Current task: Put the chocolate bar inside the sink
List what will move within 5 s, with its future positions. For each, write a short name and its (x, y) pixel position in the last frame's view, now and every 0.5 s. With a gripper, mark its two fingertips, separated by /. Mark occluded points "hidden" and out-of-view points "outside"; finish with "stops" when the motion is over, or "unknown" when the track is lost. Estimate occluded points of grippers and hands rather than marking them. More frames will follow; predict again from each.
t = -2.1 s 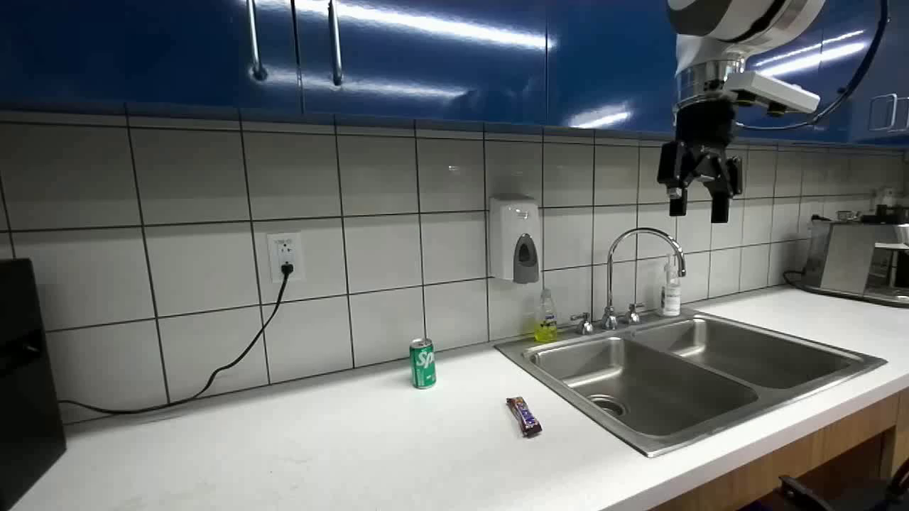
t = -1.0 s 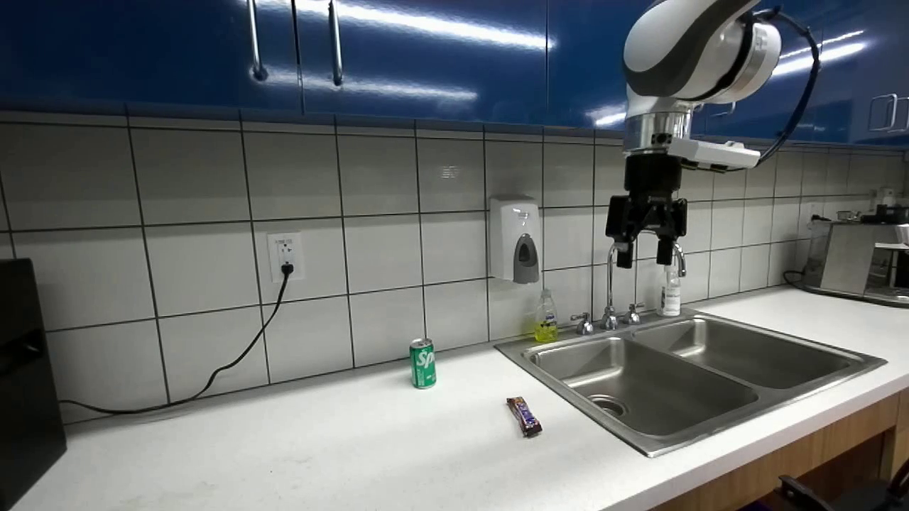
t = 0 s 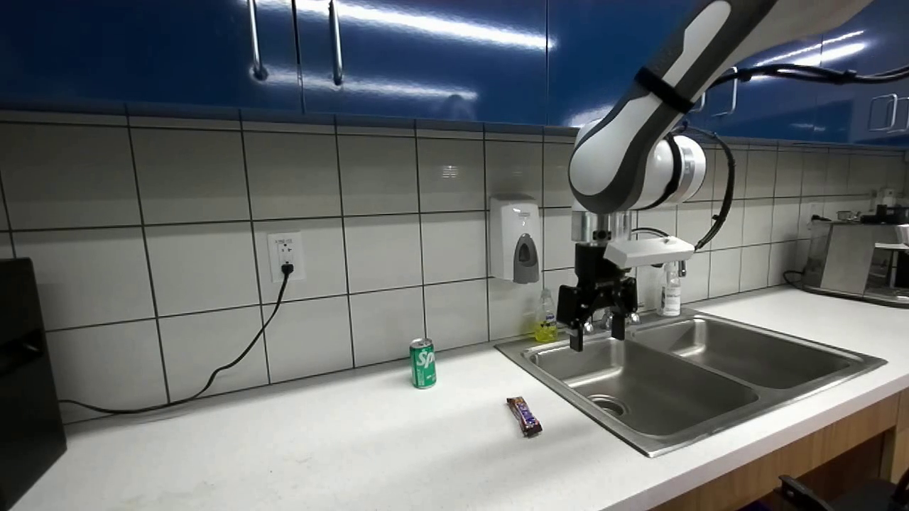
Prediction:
gripper: (615, 337)/(579, 349) (586, 355)/(550, 367) (568, 369)/(532, 381) (560, 389)/(522, 402) (555, 392)/(518, 405) (557, 394)/(519, 405) (565, 404)/(528, 415) (544, 408)/(508, 420) (539, 410)/(503, 421) stops

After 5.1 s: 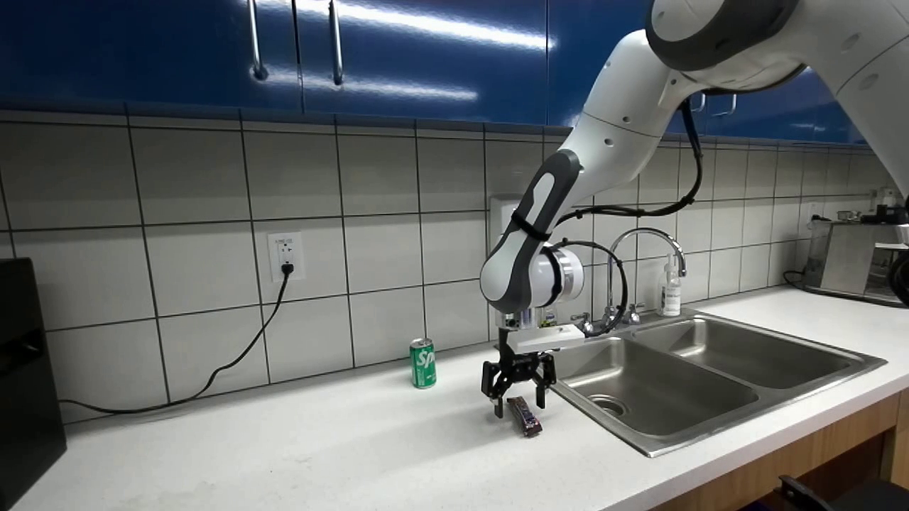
brown wrapped chocolate bar: (524, 416) (524, 416) (523, 417) (520, 418) (516, 415) (509, 407) (505, 392) (520, 382) (558, 378) (599, 375) (606, 383)
gripper: (538, 406)/(501, 416) (539, 409)/(502, 419) (533, 417)/(510, 423) (526, 420)/(516, 422) (522, 418)/(512, 420) (515, 409)/(505, 412) (511, 395)/(501, 397) (523, 387)/(513, 389) (566, 378)/(556, 379) (604, 377)/(593, 377) (618, 388)/(607, 387)

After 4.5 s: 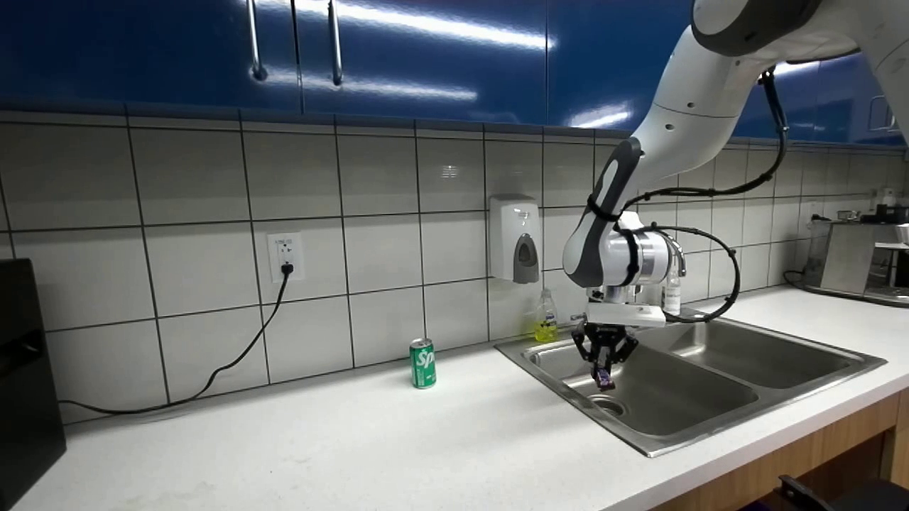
brown wrapped chocolate bar: (602, 375) (606, 384) (610, 392) (612, 401) (613, 410) (614, 418) hidden hidden hidden hidden hidden
gripper: (605, 377)/(595, 377) (619, 389)/(608, 388) (617, 392)/(607, 391) (614, 399)/(604, 398) (615, 414)/(605, 413) (614, 423)/(604, 422) (614, 425)/(603, 424) (622, 420)/(592, 417) (617, 412)/(582, 408) (613, 398)/(578, 395) (611, 388)/(576, 384)

